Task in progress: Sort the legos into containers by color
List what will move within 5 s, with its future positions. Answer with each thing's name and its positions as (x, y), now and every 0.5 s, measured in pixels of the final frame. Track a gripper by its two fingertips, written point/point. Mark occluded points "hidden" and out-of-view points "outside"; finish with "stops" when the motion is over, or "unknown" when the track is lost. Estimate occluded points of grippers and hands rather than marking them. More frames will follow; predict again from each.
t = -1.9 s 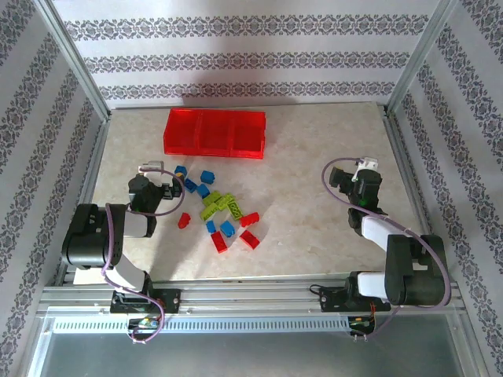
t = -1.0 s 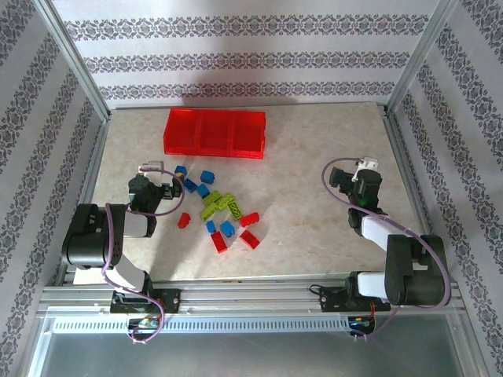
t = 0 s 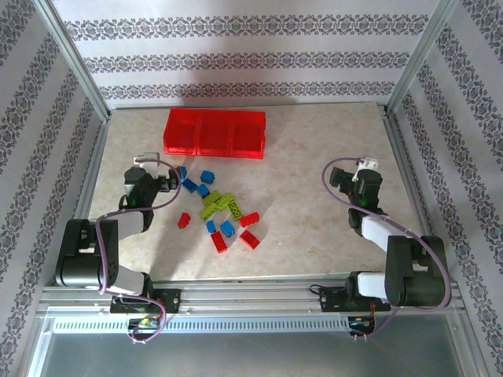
red three-compartment bin: (215, 134) (215, 134) (215, 134) (220, 135) (224, 136) (247, 149) (256, 158) stops
blue lego brick: (207, 177) (207, 177) (207, 177) (207, 177) (207, 177) (207, 178) (206, 183) stops
robot's left gripper: (147, 166)/(174, 167) (140, 129)/(166, 122) (153, 133)/(170, 128) (164, 136)/(169, 135) (174, 143)/(176, 143) (199, 151)/(201, 151) (204, 160)/(206, 160) (199, 162)/(210, 162) (170, 161)/(188, 157) (171, 170)/(188, 166) (170, 172)/(184, 168)
robot's right gripper: (340, 169)/(367, 175) (340, 169)/(367, 176) (343, 166)/(370, 174) (346, 164)/(373, 173) (349, 163)/(377, 173) (352, 166)/(379, 178) (344, 171)/(371, 181) (331, 173)/(359, 181) (326, 175)/(355, 182) stops

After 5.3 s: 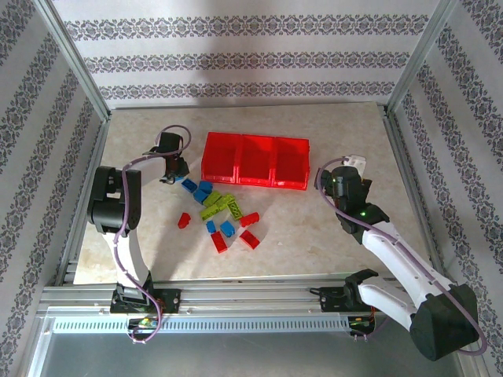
blue lego brick: (179, 174) hidden hidden hidden hidden hidden (219, 167) stops
robot's left gripper: (174, 173)/(181, 171) (169, 168)/(177, 165) (199, 161)/(207, 160) (217, 161)/(225, 161) (218, 167)/(226, 166) (216, 162)/(229, 162) (195, 158)/(220, 155) (159, 173)/(186, 164) (160, 183)/(185, 171) (168, 188)/(192, 177) (167, 189)/(192, 180)
robot's right gripper: (326, 171)/(355, 179) (323, 172)/(352, 179) (313, 177)/(343, 182) (303, 181)/(333, 184) (297, 186)/(326, 187) (297, 186)/(326, 187) (296, 186)/(325, 187) (297, 185)/(326, 186) (298, 186)/(327, 189) stops

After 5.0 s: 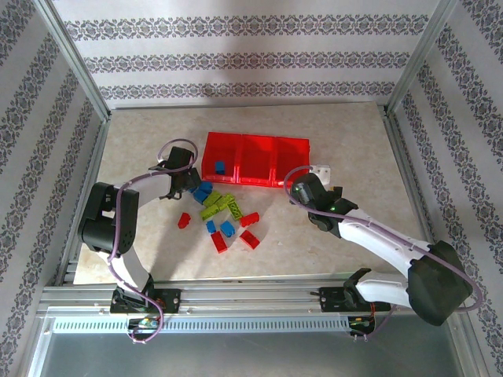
blue lego brick: (189, 185) hidden hidden hidden hidden hidden hidden (227, 158) stops
robot's left gripper: (167, 189)/(192, 180) (169, 193)/(187, 187) (176, 193)/(185, 190) (179, 185)/(186, 183) (204, 158)/(211, 156) (218, 151)/(226, 150) (217, 152)/(229, 151) (210, 150)/(231, 148) (193, 156)/(220, 151) (178, 178)/(205, 170) (177, 186)/(202, 176)
robot's right gripper: (300, 188)/(329, 190) (299, 188)/(329, 190) (299, 188)/(329, 190) (299, 188)/(329, 190) (299, 188)/(328, 191) (299, 187)/(328, 190) (300, 186)/(329, 190) (300, 186)/(329, 190) (297, 187)/(325, 192) (275, 204)/(303, 204) (248, 214)/(273, 209)

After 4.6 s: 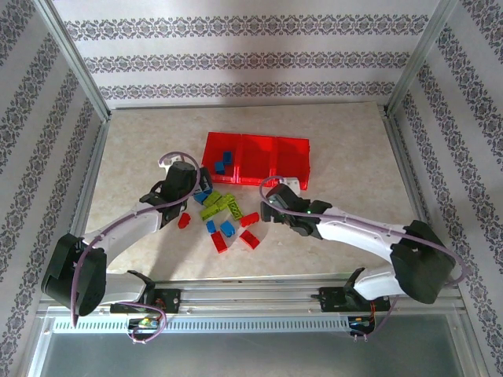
red lego brick: (249, 219) (249, 219) hidden hidden hidden hidden hidden hidden hidden hidden (255, 168)
robot's right gripper: (268, 207)/(296, 206) (245, 215)/(268, 210) (238, 220)/(258, 215) (240, 221)/(256, 217) (246, 211)/(261, 207) (249, 172)/(264, 168) (246, 164)/(260, 159) (245, 167)/(263, 159) (245, 168)/(264, 159) (246, 196)/(266, 185) (242, 231)/(260, 220)

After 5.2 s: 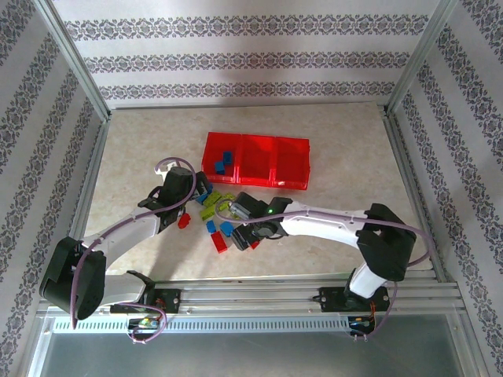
red lego brick: (249, 240) (249, 240) (249, 240) (250, 239) (251, 236) hidden hidden hidden hidden hidden (255, 163)
robot's left gripper: (175, 188)/(200, 178) (175, 188)/(200, 178) (174, 188)/(199, 177) (174, 188)/(199, 177) (174, 188)/(199, 177) (174, 188)/(199, 177) (173, 187)/(198, 176) (173, 188)/(197, 177) (174, 188)/(199, 178) (181, 188)/(207, 184) (189, 188)/(213, 187)
robot's right gripper: (240, 239)/(257, 228) (243, 247)/(259, 236) (244, 246)/(258, 237) (248, 242)/(257, 236) (249, 238)/(257, 234) (252, 224)/(259, 221) (247, 182)/(254, 179) (248, 165)/(255, 163) (248, 166)/(259, 163) (246, 166)/(262, 161) (252, 167)/(279, 162)

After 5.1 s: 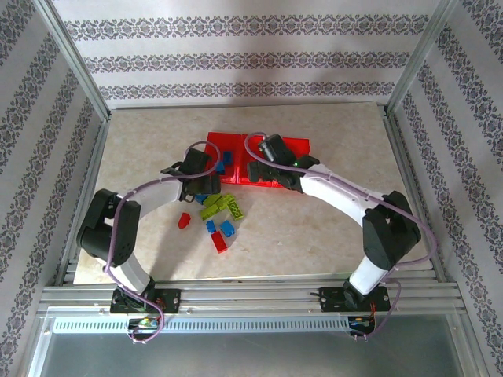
robot's left gripper: (191, 186)/(214, 186) (195, 186)/(214, 186) (193, 186)/(206, 186) (188, 188)/(202, 188) (189, 187)/(200, 187) (191, 173)/(201, 171) (206, 154)/(216, 153) (215, 148)/(225, 148) (214, 151)/(226, 151) (212, 154)/(226, 153) (196, 161)/(219, 159)
robot's right gripper: (255, 169)/(283, 166) (270, 178)/(298, 176) (273, 178)/(302, 177) (274, 178)/(302, 178) (276, 178)/(305, 178) (278, 178)/(306, 179) (281, 176)/(310, 178) (285, 175)/(314, 179) (287, 175)/(316, 180) (292, 175)/(320, 183) (294, 176)/(323, 184)

